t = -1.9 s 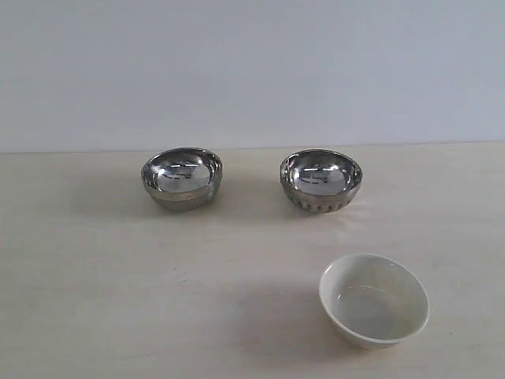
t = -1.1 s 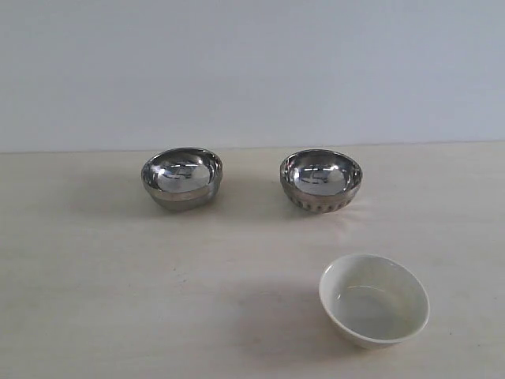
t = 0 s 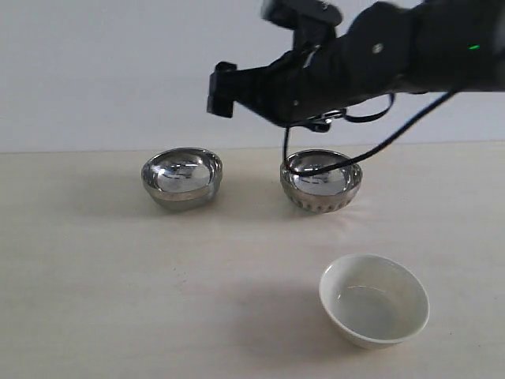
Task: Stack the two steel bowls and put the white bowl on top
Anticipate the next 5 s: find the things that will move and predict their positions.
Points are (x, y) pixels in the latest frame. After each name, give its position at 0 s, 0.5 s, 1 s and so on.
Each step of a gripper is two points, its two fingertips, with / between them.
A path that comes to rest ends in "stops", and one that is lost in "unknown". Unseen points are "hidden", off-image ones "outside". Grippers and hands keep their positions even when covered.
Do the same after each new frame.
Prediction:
smooth steel bowl: (182, 178) (182, 178) (181, 178) (181, 178) (181, 178) (159, 191) (169, 157) (199, 162) (238, 228) (246, 254) (245, 255)
robot's right gripper: (207, 108)/(278, 120) (157, 150)/(218, 156) (170, 161)/(227, 165) (178, 182)/(233, 187) (182, 184)/(231, 190) (197, 194)/(198, 194) (192, 137)/(193, 137) (248, 153)/(249, 153) (283, 220)/(284, 220) (287, 243)/(287, 243) (285, 244)/(285, 244)

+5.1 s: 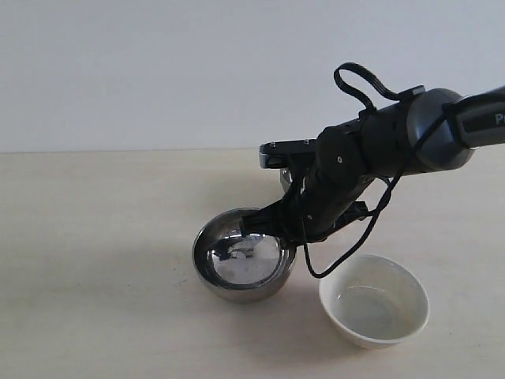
dimpled steel bowl: (321, 181) (321, 181) (321, 181) (321, 181) (309, 183) (305, 149) (248, 200) (248, 222) (239, 230) (239, 235) (243, 238)
robot's right gripper: (282, 243)/(287, 243) (258, 228)/(297, 223) (309, 134)/(350, 136) (335, 169)/(372, 174) (342, 186)/(346, 187) (339, 150)/(341, 150) (283, 190)/(284, 190) (283, 214)/(284, 214) (268, 218)/(269, 218) (272, 220)/(273, 219) (275, 219)/(277, 219)

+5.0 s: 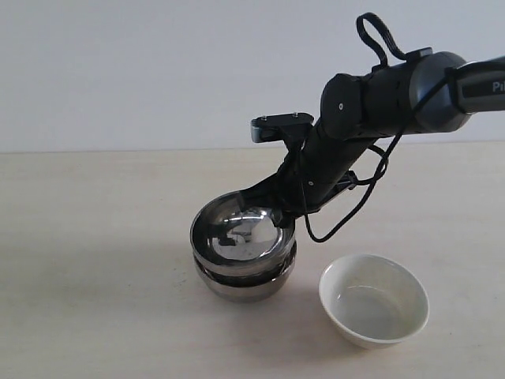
smooth steel bowl: (245, 256) (245, 256) (245, 256) (246, 256) (246, 259) (247, 264) stops
dimpled steel bowl: (243, 238) (245, 246) (245, 245) (245, 245) (246, 247) (248, 252) stops
robot's right gripper: (275, 219)/(277, 219) (267, 221)/(283, 218) (256, 187)/(285, 182) (285, 207)/(285, 207) (286, 220)/(286, 220) (286, 216)/(286, 216) (271, 226)/(300, 218) (285, 213)/(285, 213) (290, 226)/(290, 226) (300, 191)/(300, 191) (394, 276)/(438, 254)

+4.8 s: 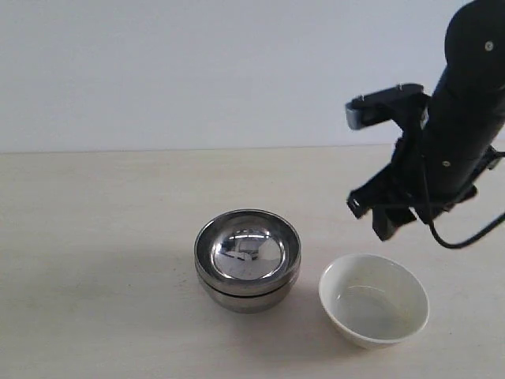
white bowl: (374, 301) (374, 301) (364, 297) (348, 253) (315, 203) (246, 226) (241, 236) (248, 244) (251, 247) (254, 249) (254, 249)
robot's right gripper: (374, 229)/(411, 215) (378, 280)/(423, 262) (374, 307)/(410, 292) (389, 260)/(389, 259) (339, 176)/(339, 176) (275, 218)/(276, 218) (272, 232)/(272, 232) (279, 236)/(280, 236) (266, 236)/(291, 234) (254, 195)/(282, 194) (279, 199)/(279, 199)

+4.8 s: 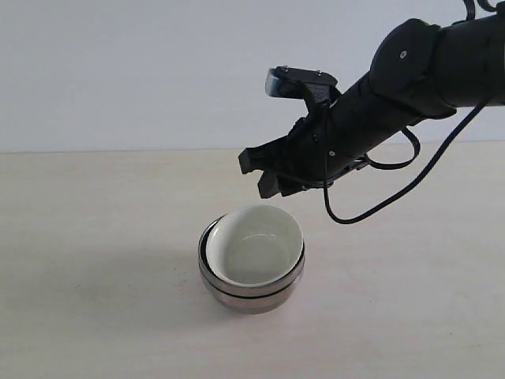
robot's right gripper: (260, 191)/(278, 190) (291, 215)/(291, 215) (281, 216)/(281, 216) (275, 230)/(275, 230) (273, 208)/(273, 208) (276, 217)/(276, 217) (275, 204)/(275, 204) (264, 212)/(264, 212) (261, 147)/(261, 147) (279, 89)/(279, 89) (342, 80)/(342, 80)

